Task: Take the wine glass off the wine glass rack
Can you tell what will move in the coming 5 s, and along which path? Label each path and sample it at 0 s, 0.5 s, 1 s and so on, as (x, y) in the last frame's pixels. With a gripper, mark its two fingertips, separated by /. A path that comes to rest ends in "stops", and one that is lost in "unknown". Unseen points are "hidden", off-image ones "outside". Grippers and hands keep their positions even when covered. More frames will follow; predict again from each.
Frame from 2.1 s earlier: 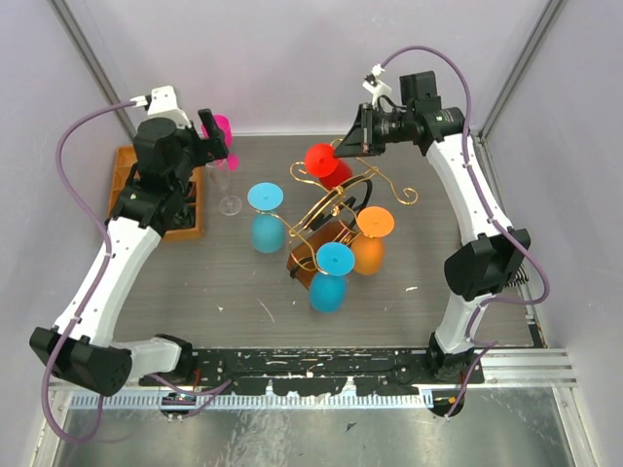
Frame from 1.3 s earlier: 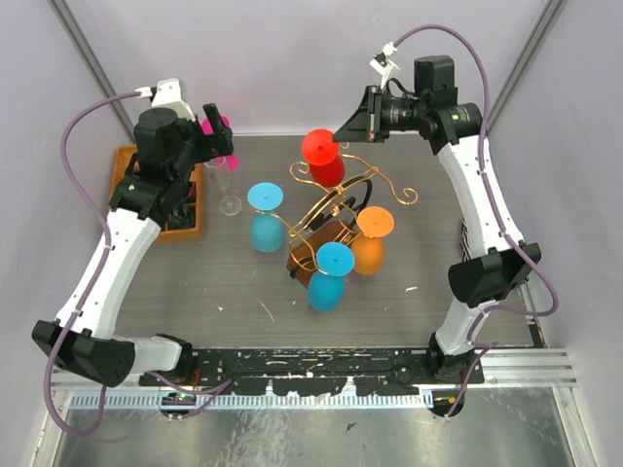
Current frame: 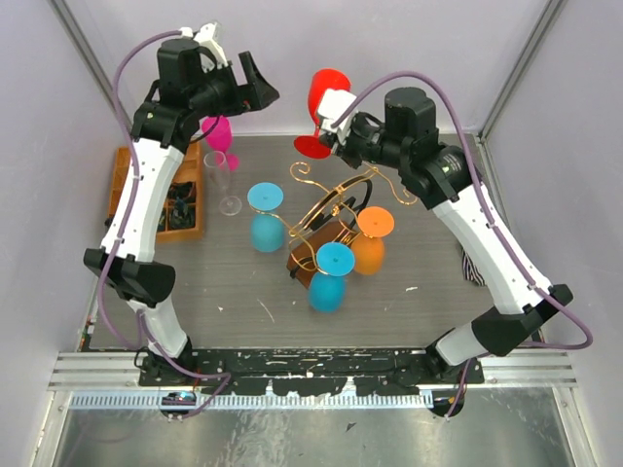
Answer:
red wine glass: (324, 110) (293, 119) (279, 124) (275, 127) (275, 128) (272, 128) (264, 121) (252, 110) (261, 119) (271, 130) (275, 138)
robot's left gripper: (246, 99)/(276, 93) (256, 105)/(279, 92) (266, 112)/(285, 96) (264, 114)/(281, 98) (267, 116)/(283, 101) (268, 118)/(282, 104) (258, 111)/(271, 98) (233, 98)/(254, 87) (251, 111)/(277, 110) (254, 109)/(280, 110) (258, 123)/(282, 126)
robot's right gripper: (319, 139)/(319, 139) (293, 151)/(293, 150) (280, 157)/(280, 157) (278, 162)/(278, 161) (278, 163)/(278, 163) (275, 165)/(275, 164) (279, 168)/(287, 136) (304, 146)/(326, 112) (311, 157)/(333, 125) (327, 152)/(351, 121) (324, 155)/(347, 124)

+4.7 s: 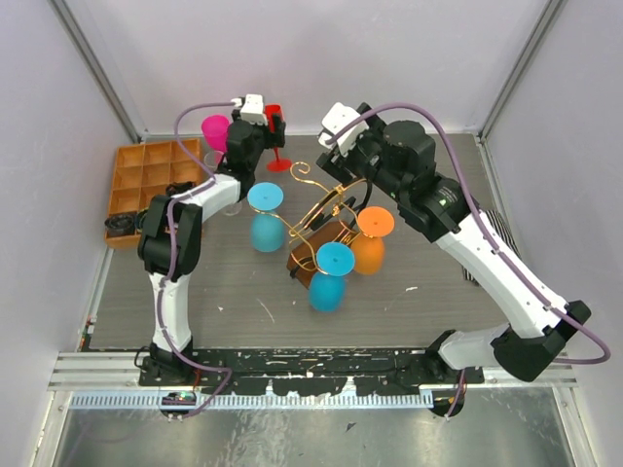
red wine glass: (275, 135) (274, 138) (274, 147) (272, 153) stops
light blue wine glass: (266, 217) (266, 217) (266, 217) (266, 217) (266, 217) (266, 217) (266, 217) (266, 217) (264, 215) (268, 207) (270, 204)
robot's left gripper: (257, 120)/(282, 122) (257, 121)/(282, 125) (259, 132)/(283, 136) (256, 133)/(284, 138) (251, 135)/(280, 140) (246, 121)/(277, 125) (237, 115)/(269, 118) (229, 108)/(263, 109) (224, 113)/(258, 111) (221, 118)/(255, 117) (221, 122)/(255, 121)
robot's right gripper: (327, 152)/(351, 121) (324, 157)/(347, 126) (324, 158)/(348, 126) (323, 159)/(345, 128) (313, 157)/(339, 130) (306, 151)/(331, 134) (285, 180)/(302, 174) (277, 189)/(290, 187) (272, 195)/(284, 195) (272, 194)/(274, 194) (271, 197)/(271, 197)

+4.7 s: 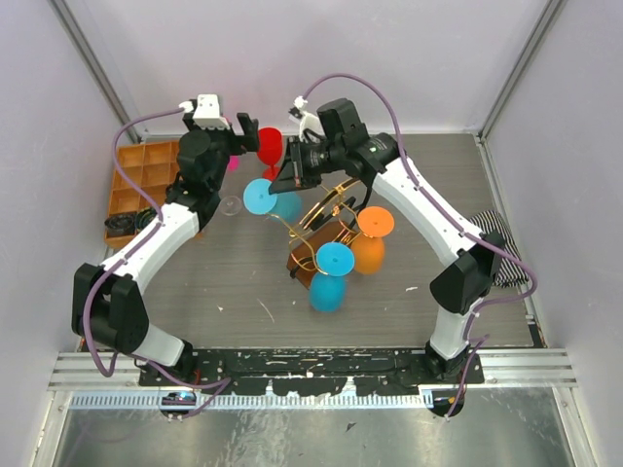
light blue wine glass: (273, 200) (268, 207) (267, 206) (279, 211) (285, 192) (285, 142) (375, 86) (475, 111) (494, 129) (494, 152) (488, 159)
blue wine glass: (331, 277) (333, 277) (333, 277) (333, 277) (332, 276) (317, 267) stops
robot's left gripper: (221, 120)/(255, 119) (220, 122)/(254, 121) (217, 120)/(252, 119) (214, 125)/(249, 123) (207, 125)/(243, 122) (202, 130)/(237, 127) (197, 135)/(232, 131) (183, 144)/(220, 139) (183, 150)/(221, 145) (181, 149)/(219, 144) (176, 151)/(213, 145)
robot's right gripper: (271, 191)/(272, 191) (268, 197)/(268, 197) (259, 196)/(259, 196) (282, 200)/(282, 200) (292, 177)/(292, 177) (299, 132)/(299, 132) (377, 70)/(378, 70) (437, 115)/(438, 115) (458, 139)/(458, 139) (457, 161)/(457, 161) (451, 172)/(451, 172)

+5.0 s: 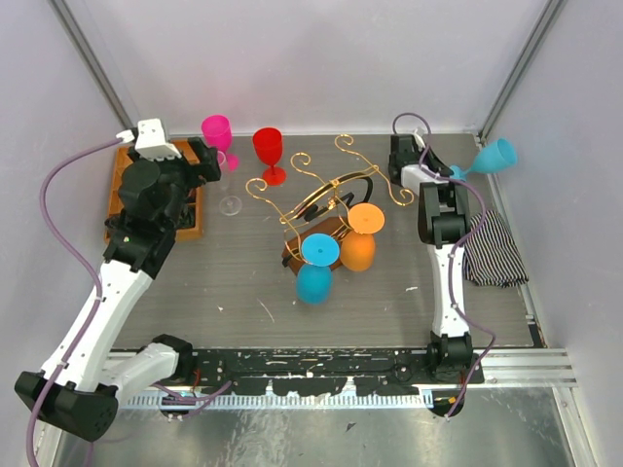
light blue wine glass: (488, 160) (455, 154) (454, 157) (460, 162) (460, 162) (460, 162) (460, 162) hidden hidden hidden hidden
orange wine glass: (361, 236) (361, 236) (361, 236) (361, 236) (361, 236) (361, 236) (361, 236) (362, 236) (365, 234) (370, 226) (370, 220)
robot's left gripper: (176, 152)/(214, 146) (176, 153)/(214, 148) (177, 153)/(214, 148) (179, 156)/(216, 150) (183, 156)/(220, 149) (196, 153)/(231, 145) (197, 158)/(232, 149) (196, 159)/(231, 150) (196, 163)/(230, 154) (193, 166)/(228, 157) (191, 167)/(226, 158)
robot's right gripper: (451, 172)/(451, 172) (430, 175)/(443, 165) (416, 173)/(435, 164) (399, 171)/(421, 165) (398, 117)/(423, 117) (383, 150)/(401, 155) (374, 192)/(384, 196) (375, 208)/(382, 210) (373, 209)/(373, 209) (376, 202)/(376, 203) (374, 194)/(374, 194)

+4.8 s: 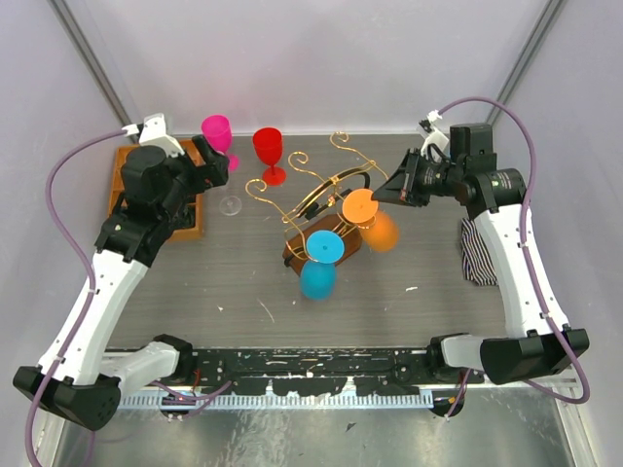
orange wine glass: (370, 220) (370, 219) (371, 226) (364, 220) (372, 196) (369, 158) (389, 89) (437, 96) (457, 113) (454, 128) (450, 134)
robot's left gripper: (191, 165)/(226, 157) (190, 168)/(225, 160) (191, 169)/(226, 162) (191, 169)/(226, 162) (187, 169)/(223, 163) (187, 168)/(223, 163) (187, 168)/(223, 163) (191, 174)/(227, 169) (195, 179)/(230, 174) stops
robot's right gripper: (375, 195)/(375, 195) (374, 195)/(374, 195) (376, 205)/(376, 205) (366, 201)/(366, 201) (385, 171)/(385, 172) (382, 137)/(382, 138) (396, 68)/(396, 68) (411, 102)/(411, 101) (421, 122)/(421, 121) (419, 133)/(419, 133) (415, 145)/(415, 145)

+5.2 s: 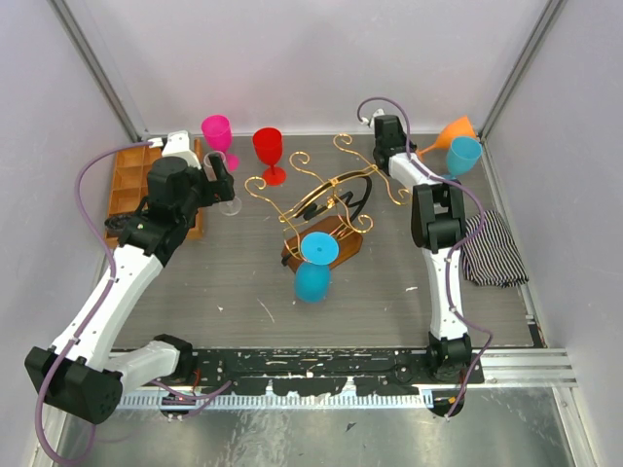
orange wine glass: (449, 137) (442, 138) (431, 138) (414, 143) (415, 141) (413, 144) (413, 144) hidden (413, 144) stops
robot's left gripper: (196, 182)/(230, 177) (193, 181)/(229, 176) (191, 180)/(227, 176) (190, 180)/(226, 177) (189, 180)/(226, 177) (190, 180)/(227, 177) (198, 167)/(235, 165) (197, 165)/(234, 162) (217, 169)/(251, 170) (234, 180)/(265, 182) (246, 188)/(276, 190)
robot's right gripper: (413, 147)/(413, 147) (408, 152)/(408, 152) (399, 157)/(401, 155) (386, 165)/(391, 160) (376, 158)/(379, 155) (369, 129)/(374, 127) (373, 73)/(385, 71) (348, 188)/(356, 190) (323, 231)/(332, 232) (319, 236)/(330, 236) (311, 240)/(311, 240)

